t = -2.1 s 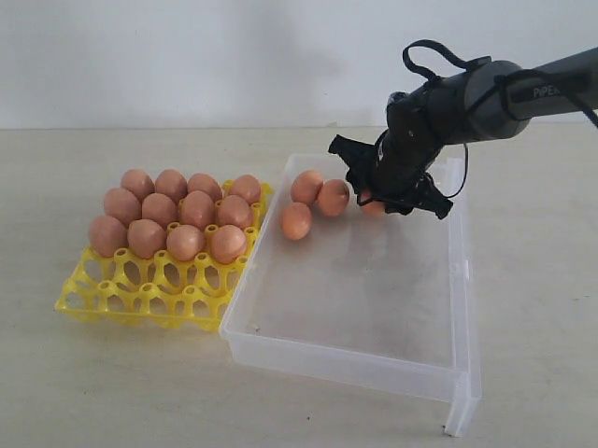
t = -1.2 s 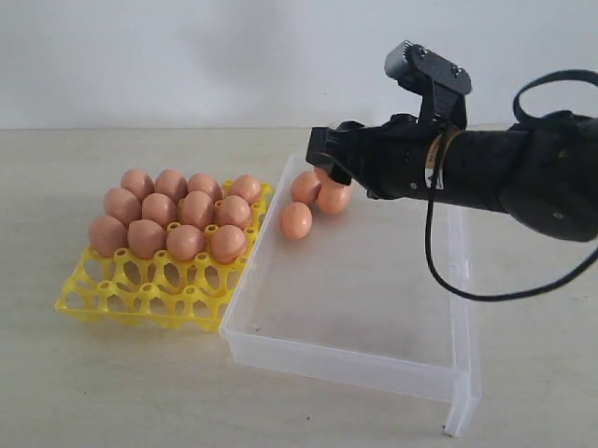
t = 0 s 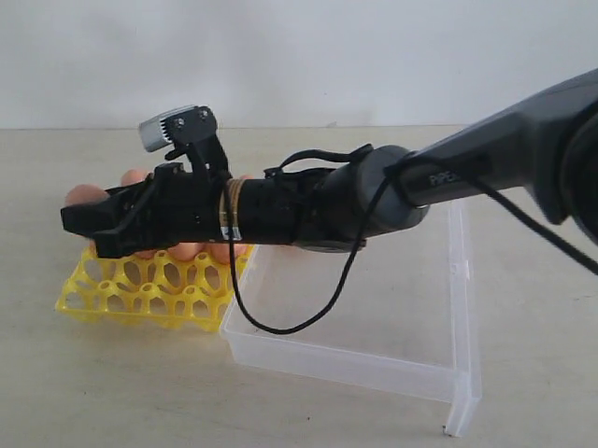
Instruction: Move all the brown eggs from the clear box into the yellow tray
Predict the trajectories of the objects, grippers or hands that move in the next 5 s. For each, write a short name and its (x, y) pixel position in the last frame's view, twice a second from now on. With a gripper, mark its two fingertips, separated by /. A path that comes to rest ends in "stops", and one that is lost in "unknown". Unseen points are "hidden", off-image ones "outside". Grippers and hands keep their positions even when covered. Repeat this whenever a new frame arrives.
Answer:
brown egg: (90, 211) (81, 224) (69, 255) (73, 264) (81, 265) (90, 267) stops
robot's right gripper: (67, 215)/(103, 198) (55, 228)/(94, 214) (49, 258)/(86, 241) (60, 271)/(96, 247) (55, 274)/(98, 245) (39, 233)/(84, 203) (148, 33)/(149, 33) (305, 185)/(305, 185) (297, 177)/(341, 180) (286, 210)/(326, 220) (281, 199)/(321, 212)

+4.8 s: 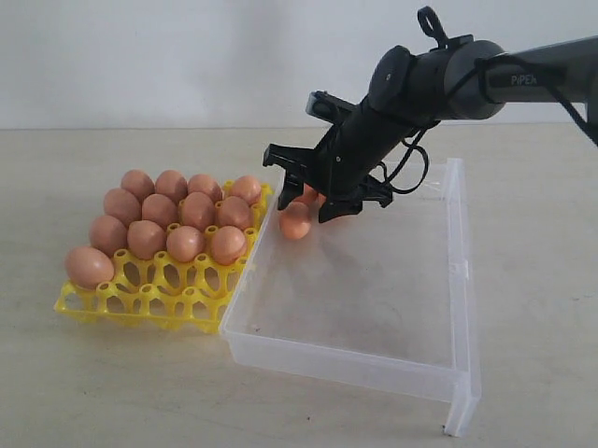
brown egg: (295, 221) (295, 221) (295, 222) (315, 217) (349, 206) (280, 207) (184, 209) (89, 212) (109, 246) (111, 252) (112, 257)
robot's right gripper: (281, 201)/(321, 214) (281, 205)/(321, 219) (278, 214)/(316, 230) (308, 212)/(345, 218) (338, 198)/(378, 194) (157, 177)/(206, 150) (26, 181)/(79, 164) (69, 214)/(110, 195) (91, 240)/(129, 224) (95, 257)/(133, 241) (96, 259)/(133, 241)

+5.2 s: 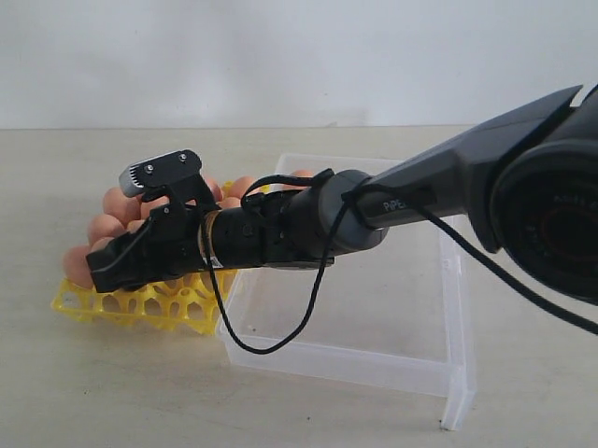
brown egg: (112, 259) hidden (127, 271) stops
robot's right gripper: (94, 261)/(134, 241) (89, 262)/(136, 240) (108, 86)/(108, 86) (382, 133)/(382, 132) (329, 169)/(347, 170) (298, 177)/(337, 192) (318, 179)/(355, 199) (316, 171)/(349, 195) (316, 182)/(342, 203) (313, 183)/(345, 198) (257, 146)/(301, 136)

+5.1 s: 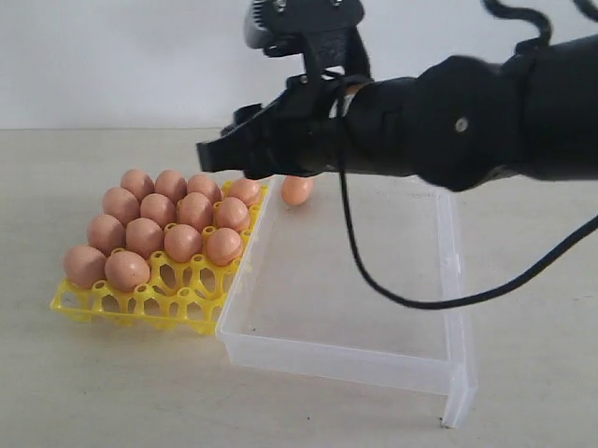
brown egg: hidden (156, 126) (148, 237) (153, 249) (157, 259) (155, 259) (153, 260) hidden (168, 276) stops
robot's right gripper: (220, 143)/(266, 131) (125, 125)/(176, 123) (127, 242)/(164, 228) (139, 254)/(174, 234) (143, 269)/(176, 240) (136, 277)/(168, 248) (136, 271)/(169, 244) (135, 271)/(170, 244) (133, 266)/(168, 239) (224, 162)/(226, 160) (349, 201)/(349, 201)

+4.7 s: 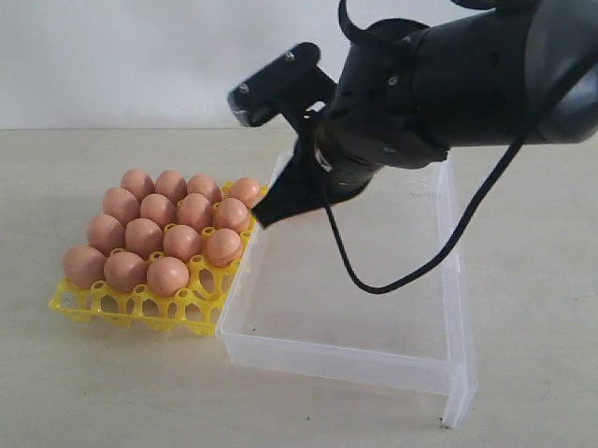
brown egg: hidden hidden hidden (297, 188) (297, 188) (298, 188) (306, 190) (305, 189) hidden hidden (136, 172)
robot's right gripper: (319, 180)/(319, 180) (332, 159)/(341, 161) (279, 150)/(314, 179) (288, 158)/(320, 189) (290, 168)/(320, 200) (295, 173)/(317, 197) (291, 181)/(320, 198) (314, 208)/(352, 202) (194, 144)/(241, 123) outside (112, 185)/(160, 159)

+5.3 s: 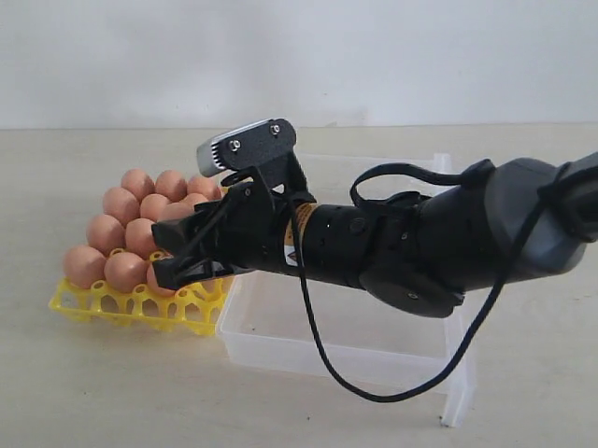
brown egg: (180, 228) (185, 246) (200, 266) hidden (208, 279) stops
robot's right gripper: (156, 232)/(197, 212) (167, 250)/(205, 234) (183, 272)/(220, 255) (180, 274)/(221, 252) (175, 224)/(218, 204) (290, 147)/(290, 147) outside outside outside stops

